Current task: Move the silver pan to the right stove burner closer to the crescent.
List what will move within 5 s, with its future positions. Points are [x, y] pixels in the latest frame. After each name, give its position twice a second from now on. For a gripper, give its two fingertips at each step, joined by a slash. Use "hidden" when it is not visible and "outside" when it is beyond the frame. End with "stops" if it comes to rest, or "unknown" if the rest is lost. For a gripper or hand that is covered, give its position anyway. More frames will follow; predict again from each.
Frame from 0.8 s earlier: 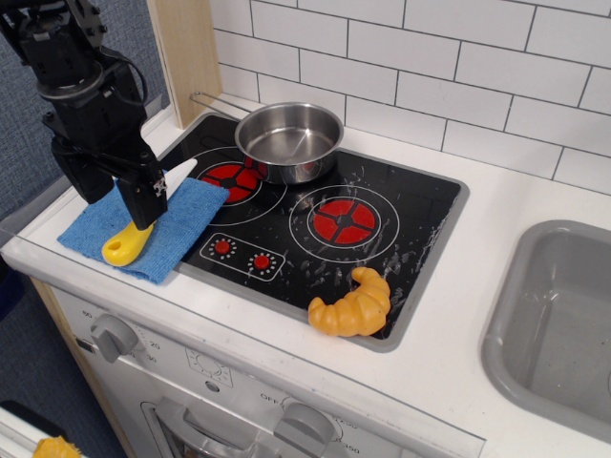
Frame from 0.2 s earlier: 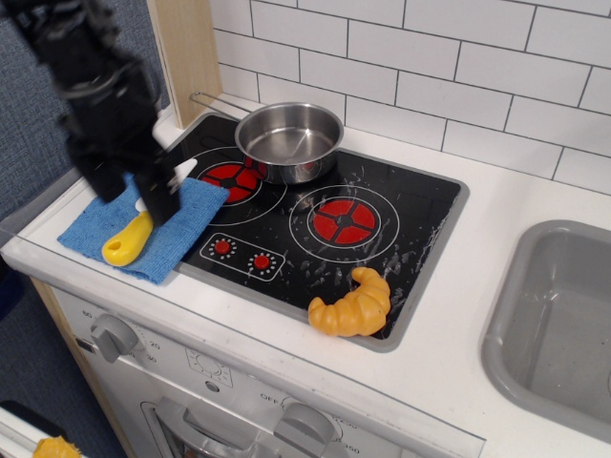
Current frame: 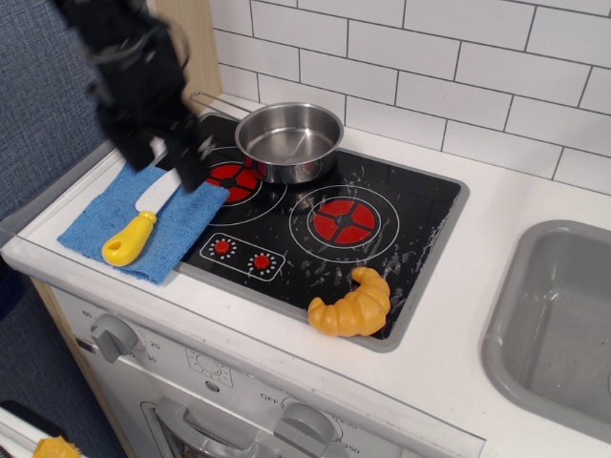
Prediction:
silver pan: [287, 141] [287, 141] [286, 142] [284, 144] [281, 142] [274, 135] [283, 118] [309, 142] [322, 156] [341, 201] [343, 199]
black robot gripper: [140, 168]/[193, 189] [209, 149]/[262, 170] [256, 145]/[308, 166] [271, 163]/[320, 187] [289, 165]/[319, 182] [300, 156]/[311, 164] [309, 138]/[320, 145] [337, 172]/[349, 180] [345, 175]/[358, 184] [334, 166]/[368, 192] [329, 181]/[388, 213]

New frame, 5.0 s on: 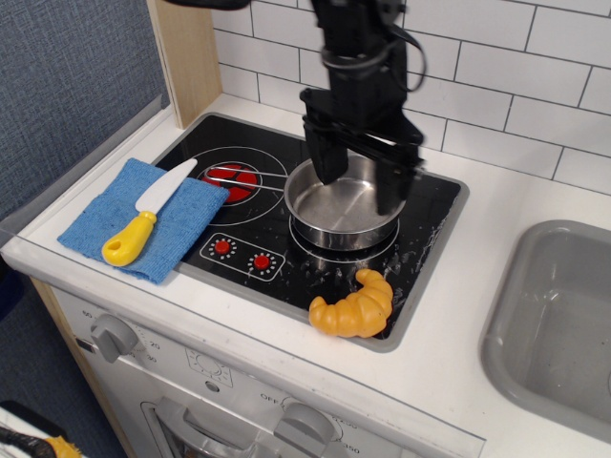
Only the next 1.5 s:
black robot gripper: [329, 181]/[388, 213] [220, 187]/[278, 208] [206, 179]/[263, 198] [192, 171]/[247, 189]

